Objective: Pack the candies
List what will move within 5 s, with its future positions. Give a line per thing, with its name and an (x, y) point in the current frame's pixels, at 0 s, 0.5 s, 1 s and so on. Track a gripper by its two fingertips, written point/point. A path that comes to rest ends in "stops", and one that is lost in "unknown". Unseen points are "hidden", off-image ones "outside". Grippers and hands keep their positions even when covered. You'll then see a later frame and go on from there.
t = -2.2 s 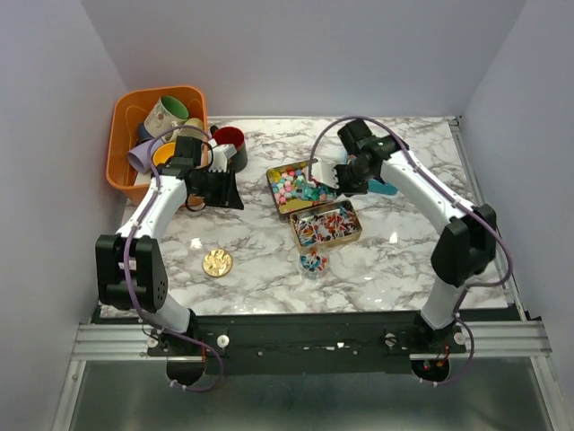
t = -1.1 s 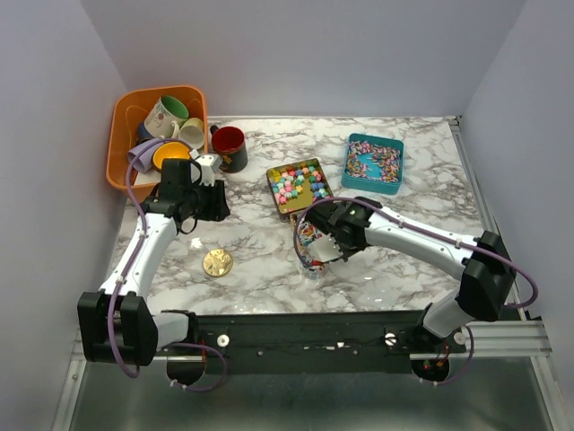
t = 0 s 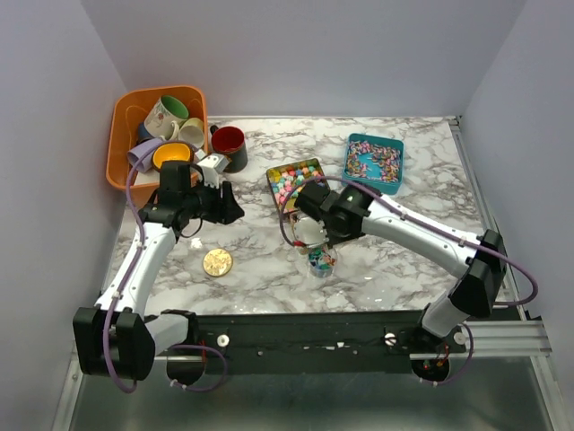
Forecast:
metal scoop: (316, 240) (300, 197) (297, 191) (304, 188) (309, 188) (310, 190) (311, 190) (325, 174) (347, 150) (357, 153) (366, 162)
robot's left gripper: (234, 209)/(245, 212) (271, 197)/(280, 198) (284, 184)/(286, 182) (289, 184)/(289, 184) (292, 186)/(292, 186) (293, 187)/(293, 187) (295, 186)/(295, 186) (294, 187)/(296, 185) (269, 181)/(278, 175) (266, 190)/(274, 187) (258, 190)/(267, 186)
robot's right gripper: (358, 224)/(358, 223) (334, 198)/(334, 198) (325, 191)/(325, 190) (335, 190)/(340, 169) (326, 194)/(328, 176) (329, 197)/(329, 185) (331, 196)/(331, 190) (333, 192)/(333, 192) (369, 150)/(369, 150) (395, 141)/(395, 141) (404, 140)/(404, 140)

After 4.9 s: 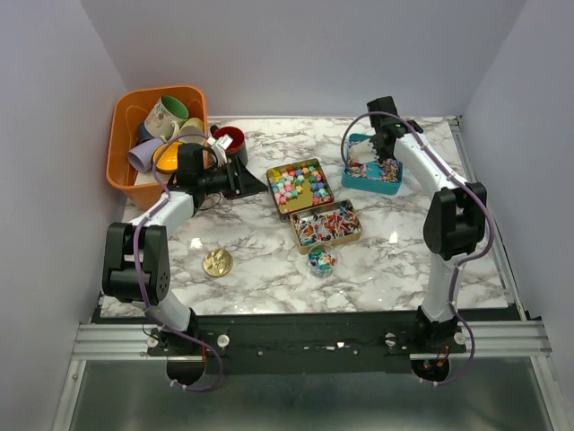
metal scoop: (366, 161) (366, 167) (367, 169) (367, 172) (361, 180) (356, 184) (347, 181) (342, 176) stops
teal tray of candies: (373, 163) (373, 163) (373, 163) (372, 164) (359, 173) (354, 177) (353, 176) (351, 174) (348, 174) stops
robot's left gripper: (259, 190)/(267, 187) (258, 189)/(267, 186) (258, 192)/(267, 188) (258, 194)/(267, 190) (255, 201)/(265, 198) (257, 206)/(259, 205) (273, 218)/(273, 218) (272, 219)/(272, 219) stops
robot's right gripper: (403, 139)/(403, 139) (402, 150)/(402, 150) (398, 155)/(398, 155) (394, 157)/(394, 157) (378, 168)/(378, 168) (371, 174)/(371, 174) (368, 175)/(368, 175) (359, 177)/(359, 177) (355, 180)/(355, 180) (355, 186)/(355, 186) (354, 187)/(354, 187)

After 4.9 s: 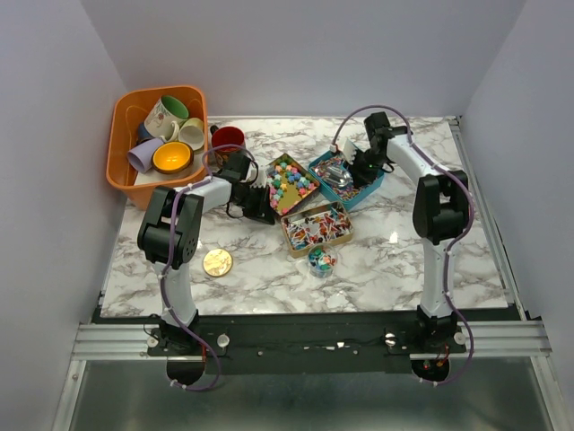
metal scoop: (341, 175) (341, 177) (339, 180) (336, 182) (336, 182) (337, 182) (346, 176) (348, 190) (343, 225) (344, 254) (341, 252)
square tin of star candies: (290, 185) (288, 186) (284, 188) (281, 189) stops
robot's left gripper: (274, 222)/(274, 222) (274, 225)/(275, 225) (271, 229)/(273, 230) (265, 229)/(271, 231) (257, 228)/(264, 231) (242, 229)/(251, 232) (241, 228)/(249, 231) (241, 221)/(250, 225) (238, 204)/(250, 208) (227, 210)/(241, 214) (228, 205)/(241, 210)
robot's right gripper: (354, 187)/(354, 187) (354, 188)/(354, 188) (353, 189)/(353, 189) (353, 189)/(353, 189) (353, 188)/(353, 188) (354, 188)/(354, 188) (362, 181)/(362, 181) (368, 181)/(368, 181) (370, 224)/(370, 224) (377, 241)/(377, 241) (371, 230)/(371, 230)

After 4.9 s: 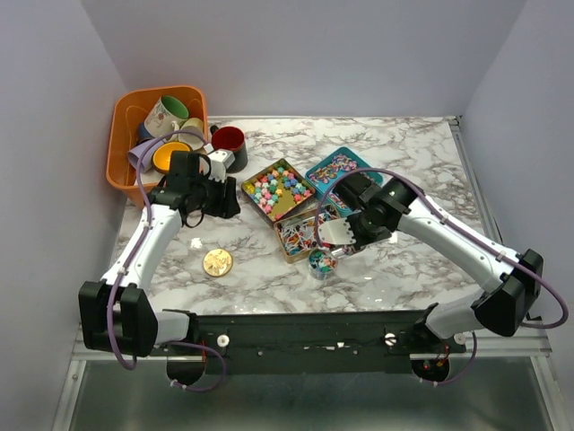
metal scoop: (343, 251) (333, 252) (327, 229) (314, 231) (308, 242) (301, 246) (298, 246) (297, 246) (303, 242) (319, 240) (333, 249)
robot's left gripper: (227, 205)/(240, 209) (228, 204)/(242, 208) (240, 241)/(240, 241) (253, 250)/(253, 250) (267, 257)/(267, 257) (277, 258)/(277, 258) (281, 256)/(281, 256) (264, 250)/(264, 250) (250, 242)/(259, 244) (245, 232)/(254, 234) (245, 227)/(254, 230)
robot's right gripper: (374, 232)/(374, 232) (364, 230)/(364, 230) (376, 205)/(376, 205) (353, 192)/(353, 192) (341, 206)/(341, 206) (332, 223)/(332, 223) (324, 235)/(324, 235) (324, 236)/(324, 236) (328, 234)/(328, 234) (352, 230)/(352, 230) (375, 227)/(375, 227)

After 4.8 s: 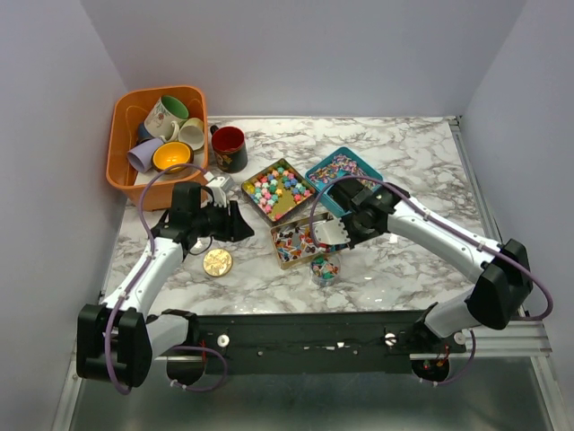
metal scoop: (333, 246) (333, 253) (333, 260) (332, 260) (332, 260) (334, 263) (355, 224) (388, 159) (396, 164) (404, 160) (413, 158)
robot's left gripper: (245, 229)/(254, 231) (245, 225)/(254, 227) (243, 224)/(253, 226) (242, 223)/(252, 225) (240, 221)/(251, 224) (237, 220)/(248, 223) (239, 215)/(249, 216) (243, 208)/(254, 212) (238, 209)/(250, 214) (236, 209)/(248, 213) (231, 203)/(247, 209)
robot's right gripper: (369, 228)/(369, 228) (379, 230)/(379, 230) (377, 236)/(377, 236) (378, 235)/(378, 235) (376, 234)/(376, 234) (379, 237)/(379, 237) (394, 226)/(394, 226) (401, 177)/(401, 177) (407, 183)/(407, 183) (415, 169)/(415, 169) (418, 176)/(424, 174)

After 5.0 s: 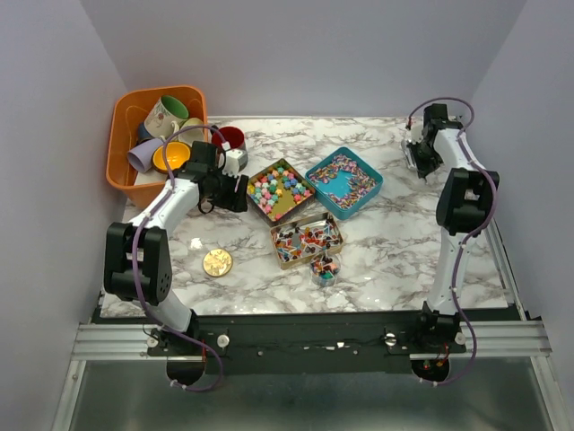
robot's left gripper: (231, 203)/(247, 209) (224, 206)/(241, 213) (183, 189)/(209, 189) (172, 191)/(202, 189) (160, 175)/(191, 169) (162, 178)/(192, 172) (164, 182)/(194, 176) (169, 161)/(198, 156) (180, 137)/(206, 134) (181, 133)/(207, 131) (180, 150)/(207, 148)
robot's right gripper: (419, 176)/(424, 175) (404, 173)/(420, 168) (318, 190)/(324, 162) (244, 248)/(242, 220) (222, 265)/(219, 237) (220, 274)/(215, 247) (221, 282)/(214, 255) (242, 271)/(235, 242) (298, 266)/(293, 232) (253, 252)/(249, 220) (236, 265)/(225, 238)

